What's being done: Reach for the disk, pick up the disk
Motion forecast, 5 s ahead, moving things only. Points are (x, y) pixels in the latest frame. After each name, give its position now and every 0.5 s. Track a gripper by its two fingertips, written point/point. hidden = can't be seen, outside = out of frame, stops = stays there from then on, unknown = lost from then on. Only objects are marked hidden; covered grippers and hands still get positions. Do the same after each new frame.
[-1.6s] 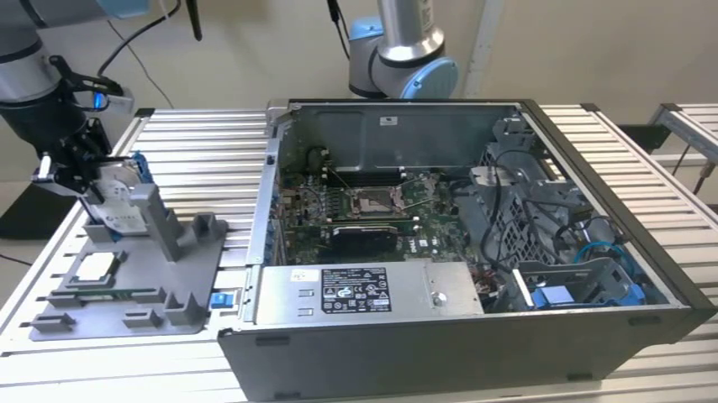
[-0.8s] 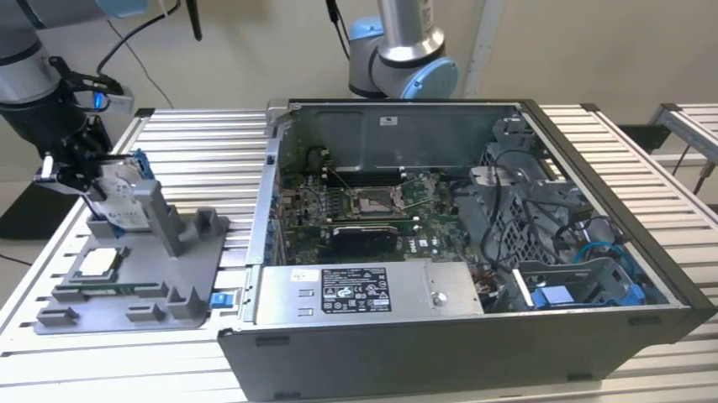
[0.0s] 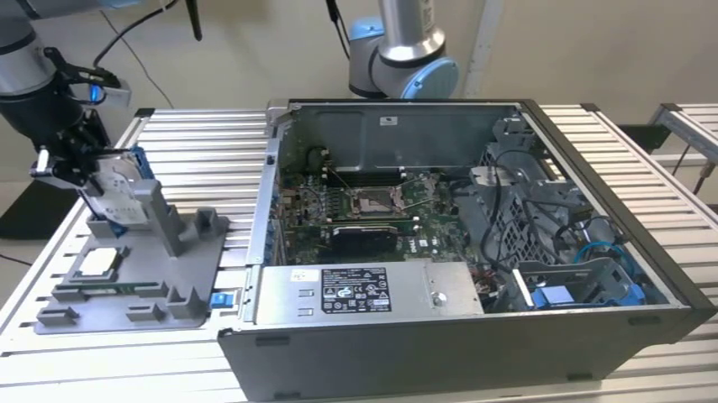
hard disk in blue caddy: (121, 189) (116, 178) (112, 168) (107, 158) (103, 150) (99, 142) (96, 136) (92, 129) (89, 123) (86, 116) (83, 110)
gripper: (100, 189)/(100, 189) (93, 178)/(93, 178) (86, 166)/(86, 166) (80, 155)/(80, 155) (76, 149)/(76, 149) (71, 141)/(71, 141) (67, 135)/(67, 135) (63, 128)/(63, 128) (59, 121)/(59, 121) (55, 114)/(55, 114) (51, 108)/(51, 108)

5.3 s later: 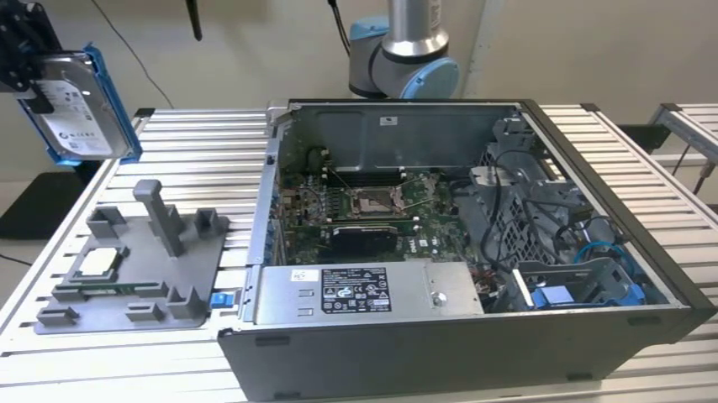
hard disk in blue caddy: (81, 106) (81, 106) (81, 106) (80, 105) (76, 100) (71, 91) (65, 81) (59, 71) (54, 61) (48, 50) (43, 40)
gripper: (50, 106)/(50, 106) (50, 106)/(50, 106) (50, 106)/(50, 106) (49, 105)/(49, 105) (46, 100)/(46, 100) (41, 92)/(41, 92) (36, 83)/(36, 83) (30, 73)/(30, 73) (22, 60)/(22, 60) (14, 47)/(14, 47) (6, 34)/(6, 34)

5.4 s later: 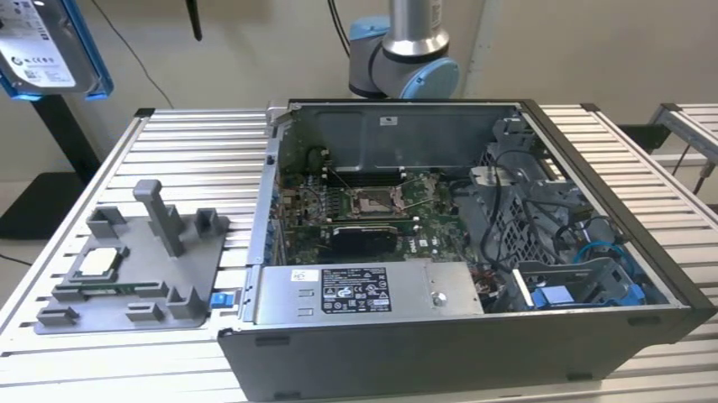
hard disk in blue caddy: (38, 31) (33, 22) (27, 12) (24, 7) (23, 4) (25, 4) (39, 4) (56, 4) (76, 4) (96, 4) (115, 4)

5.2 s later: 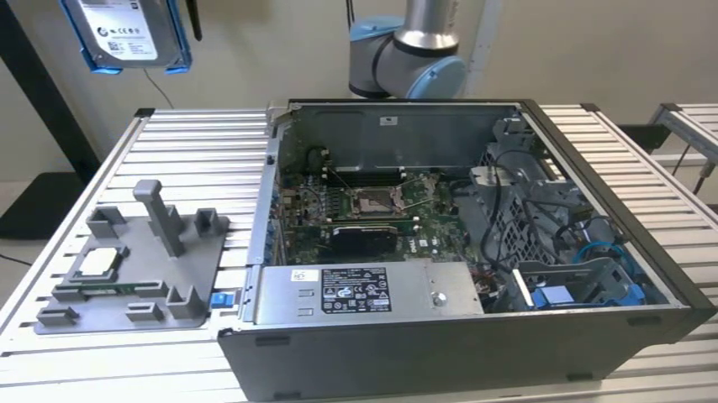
hard disk in blue caddy: (123, 4) (141, 4) (157, 4) (175, 4) (194, 4) (213, 4) (229, 4) (245, 4) (262, 4) (267, 4) (270, 4)

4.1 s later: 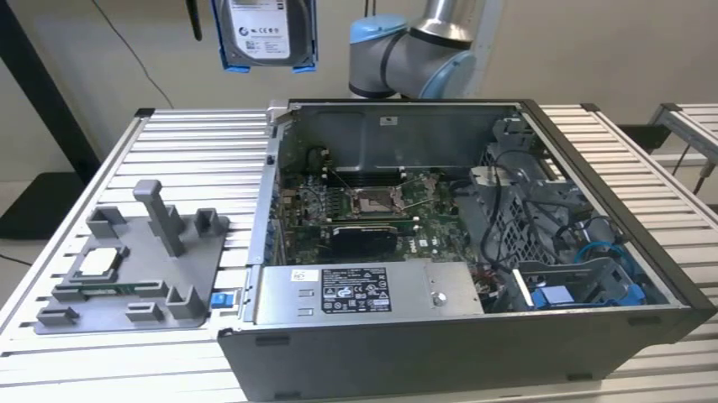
hard disk in blue caddy: (265, 4) (267, 4) (270, 4) (273, 4) (275, 5) (278, 7) (282, 9) (288, 12) (294, 15) (302, 17) (312, 20)
gripper: outside outside outside outside outside outside outside outside (265, 2)/(265, 2) (274, 5)/(274, 5) (284, 8)/(284, 8)

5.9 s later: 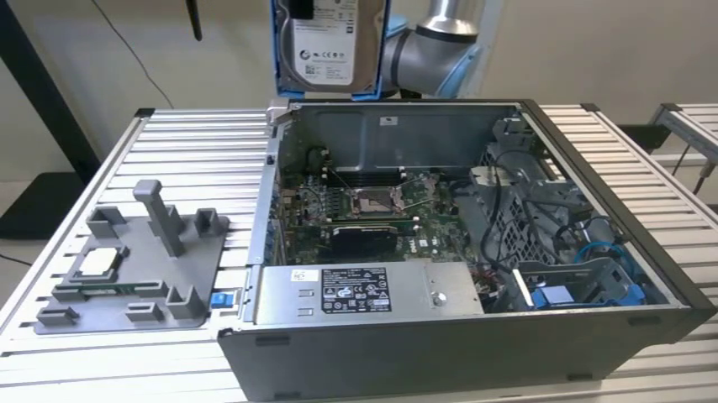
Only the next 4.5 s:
hard disk in blue caddy: (330, 26) (341, 29) (351, 32) (361, 35) (371, 39) (381, 42) (393, 45) (404, 48) (418, 51) (432, 54)
gripper: (301, 13)/(301, 13) (310, 15)/(310, 15) (320, 18)/(320, 18) (330, 21)/(330, 21) (339, 23)/(339, 23) (349, 26)/(349, 26) (359, 29)/(359, 29) (372, 33)/(372, 33) (384, 36)/(384, 36) (400, 38)/(400, 38)

